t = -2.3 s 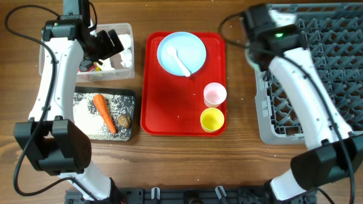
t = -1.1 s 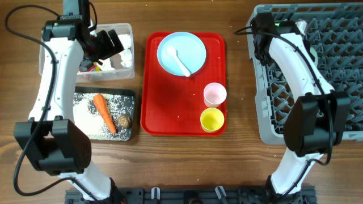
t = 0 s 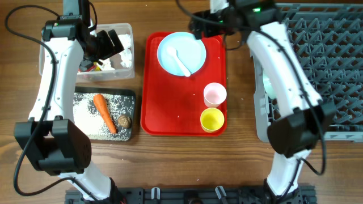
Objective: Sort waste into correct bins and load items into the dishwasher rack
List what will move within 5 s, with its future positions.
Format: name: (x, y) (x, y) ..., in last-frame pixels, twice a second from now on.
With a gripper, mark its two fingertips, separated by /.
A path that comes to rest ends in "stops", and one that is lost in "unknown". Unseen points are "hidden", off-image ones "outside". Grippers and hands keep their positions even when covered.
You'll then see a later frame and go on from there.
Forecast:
white plastic spoon: (178, 60) (178, 60) (190, 62) (248, 75) (306, 87) (313, 110) (317, 124) hidden hidden (324, 131) (324, 131)
robot's left gripper: (95, 62)/(120, 49) (95, 62)/(120, 49) (95, 62)/(120, 49) (95, 62)/(120, 49) (95, 62)/(120, 49) (95, 62)/(120, 49) (95, 62)/(120, 49) (95, 62)/(120, 49) (99, 61)/(123, 47) (199, 69)/(221, 75) (204, 87)/(206, 88)
robot's right gripper: (187, 29)/(209, 24) (174, 67)/(187, 62) (181, 66)/(181, 66) (240, 18)/(241, 18) (334, 67)/(335, 68) (325, 116)/(325, 117) (324, 109)/(327, 131) (246, 53)/(273, 64) (236, 61)/(258, 67) (256, 58)/(280, 68) (270, 61)/(294, 72)

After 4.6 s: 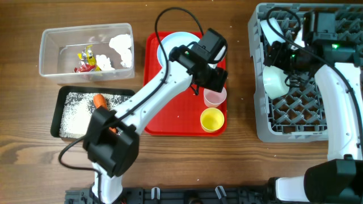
pink cup: (214, 95) (213, 92) (205, 66) (200, 51) (197, 51) (200, 49) (212, 48) (252, 53) (287, 61) (304, 83) (318, 102)
robot's left gripper: (204, 78)/(223, 83) (204, 88)/(204, 88) (194, 66)/(194, 66) (191, 49)/(191, 49) (190, 49)/(190, 49) (190, 49)/(190, 49) (190, 49)/(190, 49) (188, 50)/(192, 49) (154, 62)/(175, 63) (146, 61)/(170, 64) (146, 61)/(169, 64)
robot's right gripper: (266, 59)/(290, 71) (270, 61)/(294, 73) (251, 52)/(270, 58) (227, 51)/(230, 46) (197, 57)/(200, 53) (196, 56)/(199, 52) (205, 54)/(208, 51) (234, 55)/(243, 59) (298, 67)/(316, 77) (315, 95)/(332, 107) (312, 97)/(328, 110)

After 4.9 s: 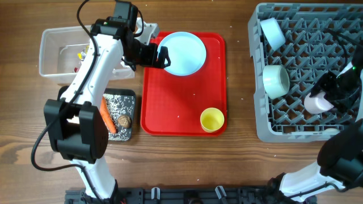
yellow cup: (212, 120) (212, 120) (212, 120) (208, 116) (199, 56) (201, 42) (199, 39) (201, 42) (201, 42) (220, 40) (247, 48)
robot's left gripper: (146, 61)/(169, 64) (154, 65)/(177, 69) (195, 95)/(213, 107) (200, 109)/(200, 109) (191, 54)/(191, 54) (192, 43)/(192, 43) (194, 44)/(194, 43) (196, 44)/(196, 44) (196, 45)/(196, 45) (196, 45)/(197, 44) (180, 52)/(187, 52)
robot's right gripper: (313, 97)/(329, 109) (307, 84)/(330, 104) (297, 68)/(324, 84) (297, 68)/(325, 85) (250, 53)/(268, 56) (206, 51)/(211, 42) (202, 51)/(204, 45) (202, 49)/(204, 39) (202, 47)/(204, 39) (215, 46)/(217, 40) (245, 47)/(250, 50)

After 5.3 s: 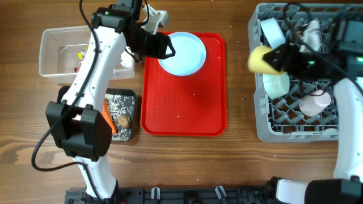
yellow cup: (265, 60) (353, 84) (350, 93) (347, 101) (345, 105) (345, 105) (345, 105) (345, 105) hidden hidden hidden
light blue plate: (181, 54) (181, 54) (181, 54) (181, 54) (181, 54) (181, 54) (184, 58) (227, 30) (268, 18) (289, 30) (307, 40)
robot's left gripper: (162, 51)/(174, 53) (159, 52)/(172, 54) (159, 58)/(172, 60) (159, 57)/(172, 60) (158, 57)/(172, 59) (145, 57)/(163, 56) (136, 58)/(163, 54) stops
robot's right gripper: (267, 57)/(282, 64) (354, 76)/outside (348, 88)/(362, 104) (344, 86)/outside (286, 33)/(311, 45) (201, 46)/(218, 51) (206, 64)/(207, 64) (251, 28)/(251, 28) (361, 13)/(361, 13) (342, 24)/(342, 24) (311, 26)/(347, 24)

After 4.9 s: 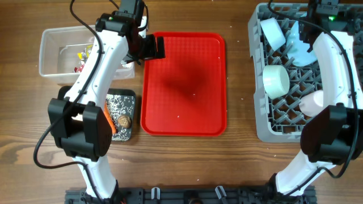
robot's left gripper: (136, 58)/(163, 54) (136, 58)/(163, 54) (137, 58)/(163, 54) (136, 59)/(163, 55) (136, 59)/(163, 55) (135, 51)/(162, 48) (87, 80)/(118, 76) (89, 105)/(118, 103) (91, 110)/(120, 107) stops
robot's right gripper: (315, 28)/(351, 24) outside/(342, 1) (284, 39)/(320, 40) (250, 106)/(277, 104) stops

